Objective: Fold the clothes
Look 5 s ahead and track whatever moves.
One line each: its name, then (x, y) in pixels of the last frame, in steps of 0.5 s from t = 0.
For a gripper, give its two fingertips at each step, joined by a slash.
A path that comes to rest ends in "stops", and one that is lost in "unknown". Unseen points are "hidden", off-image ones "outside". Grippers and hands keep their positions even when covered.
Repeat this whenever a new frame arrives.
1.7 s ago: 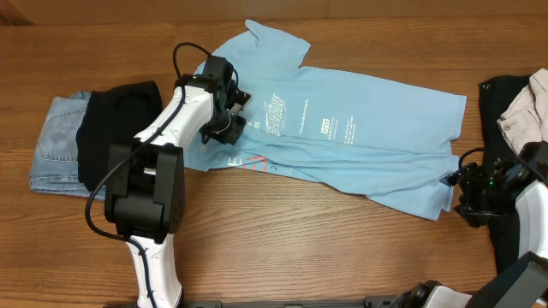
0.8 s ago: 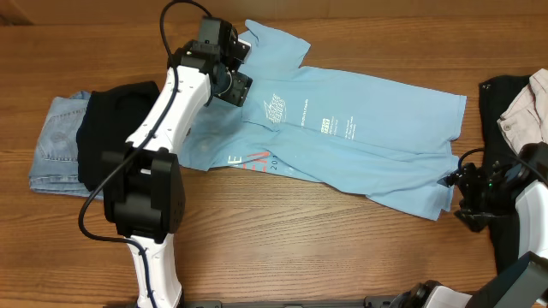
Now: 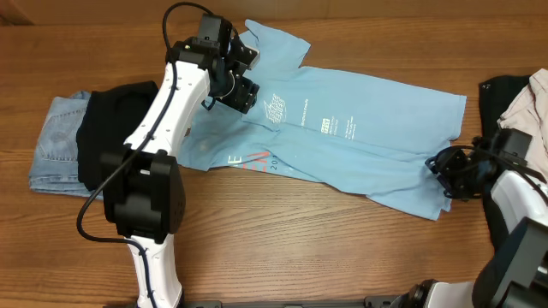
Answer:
robot's left gripper: (229, 92)/(253, 102) (230, 90)/(254, 101) (220, 111)/(245, 122) (213, 111)/(240, 122) (212, 119)/(238, 129) (205, 156)/(225, 160) (202, 139)/(202, 139) (176, 133)/(198, 136) (180, 128)/(204, 131) stops
robot's right gripper: (427, 163)/(438, 177) (438, 164)/(438, 165) (433, 190)/(448, 213) (425, 208)/(427, 211) (460, 194)/(460, 194) (459, 195)/(459, 195) (460, 198)/(461, 199) (451, 181)/(467, 201) (431, 163)/(441, 173) (439, 163)/(439, 163) (444, 138)/(456, 148)

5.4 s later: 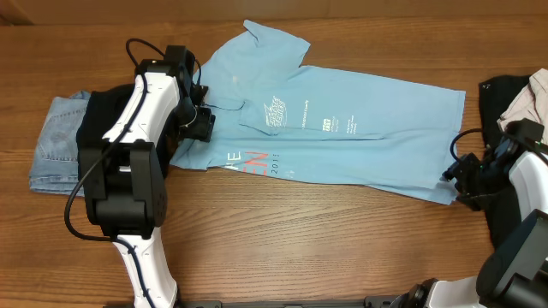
robot's left gripper: (184, 139)/(209, 141) (187, 148)/(215, 151) (194, 152)/(205, 153) (198, 159)/(199, 159) (193, 135)/(213, 135) (247, 120)/(247, 120) (247, 121)/(250, 123) (237, 126)/(250, 130) (245, 118)/(245, 118) (241, 86)/(267, 94) (226, 15)/(251, 21)
robot's right gripper: (441, 179)/(457, 197) (431, 180)/(436, 188) (433, 189)/(433, 189) (446, 210)/(446, 210) (458, 167)/(466, 179) (453, 154)/(462, 166) (452, 154)/(462, 166) (452, 154)/(462, 166) (452, 154)/(461, 167) (453, 144)/(468, 163) (458, 124)/(473, 144)

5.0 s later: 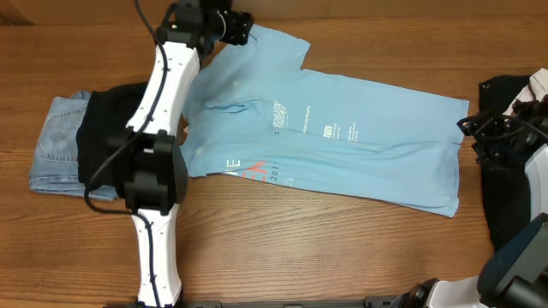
light blue t-shirt: (322, 131) (322, 131) (322, 132) (322, 133) (322, 133) (322, 133) (322, 133) (321, 133) (319, 137) (315, 142) (311, 151)
robot's left gripper: (226, 15)/(251, 21) (236, 46)/(257, 48) (245, 55)/(246, 55) (241, 66)/(242, 66) (240, 68)/(245, 68) (229, 56)/(259, 60) (234, 32)/(258, 40) (238, 55)/(254, 60) (243, 35)/(243, 35) (232, 61)/(233, 61) (210, 76)/(210, 76)
robot's right gripper: (458, 124)/(473, 144) (444, 131)/(462, 151) (456, 115)/(472, 131) (455, 98)/(471, 115) (456, 103)/(469, 115) (449, 111)/(449, 111) (448, 96)/(448, 97) (444, 98)/(444, 98) (442, 102)/(442, 102) (459, 126)/(459, 126) (475, 162)/(475, 162)

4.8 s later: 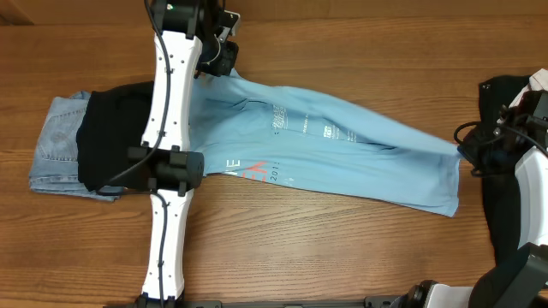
light blue t-shirt: (313, 145) (308, 156) (306, 156) (307, 156) (322, 155) (337, 153) (329, 153) (313, 152) (302, 151) stops
robot's left gripper: (225, 70)/(225, 70) (204, 107)/(209, 107) (190, 114)/(204, 116) (179, 65)/(203, 65) (165, 38)/(195, 40) (163, 37)/(193, 39) (162, 36)/(194, 38) (160, 39)/(196, 42) (189, 80)/(221, 77) (221, 146)/(251, 138) (249, 152)/(251, 151)
robot's right gripper: (465, 152)/(466, 152) (476, 166)/(476, 166) (466, 154)/(491, 180) (436, 177)/(463, 205) (433, 191)/(433, 191) (489, 161)/(489, 161) (398, 137)/(398, 137) (313, 162)/(324, 163) (360, 144)/(379, 149) (415, 126)/(433, 140) (413, 122)/(429, 135)

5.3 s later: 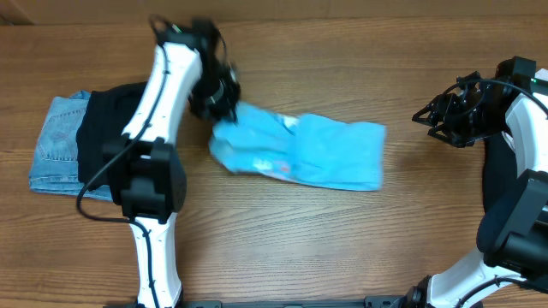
light blue t-shirt: (298, 148) (272, 140) (272, 140) (272, 140) (274, 139) (274, 139) (274, 139) (274, 139) (277, 140) stops
robot's left gripper: (232, 119)/(233, 119) (265, 108)/(280, 113) (268, 107)/(290, 115) (295, 118)/(295, 118) (315, 111)/(323, 113) (258, 147)/(258, 147) (316, 179)/(316, 179) (237, 141)/(237, 141) (295, 181)/(295, 181) (260, 114)/(276, 119) (281, 145)/(281, 145)
robot's right gripper: (413, 120)/(428, 132) (411, 117)/(424, 128) (410, 117)/(422, 129) (406, 117)/(419, 129) (399, 120)/(413, 131) (390, 120)/(404, 129) stops

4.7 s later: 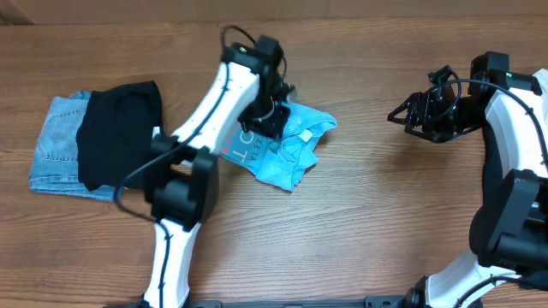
light blue t-shirt: (276, 141) (279, 145) (279, 146) (275, 140) (271, 133) (256, 129) (202, 133) (147, 137) (136, 138) stops
robot's left gripper: (270, 136)/(279, 139) (307, 156)/(307, 156) (303, 141)/(320, 148) (217, 113)/(246, 112) (272, 133)/(273, 133) (227, 102)/(229, 102) (101, 126)/(112, 123) (47, 122)/(70, 106) (148, 61)/(209, 88) (146, 78)/(207, 102) (154, 75)/(212, 98)
robot's right gripper: (389, 119)/(405, 129) (389, 120)/(405, 130) (389, 119)/(405, 130) (389, 120)/(405, 130) (389, 120)/(405, 130) (389, 121)/(404, 131) (389, 123)/(404, 133) (390, 123)/(404, 132) (432, 115)/(486, 103) (437, 166)/(500, 154) (433, 182)/(494, 173)

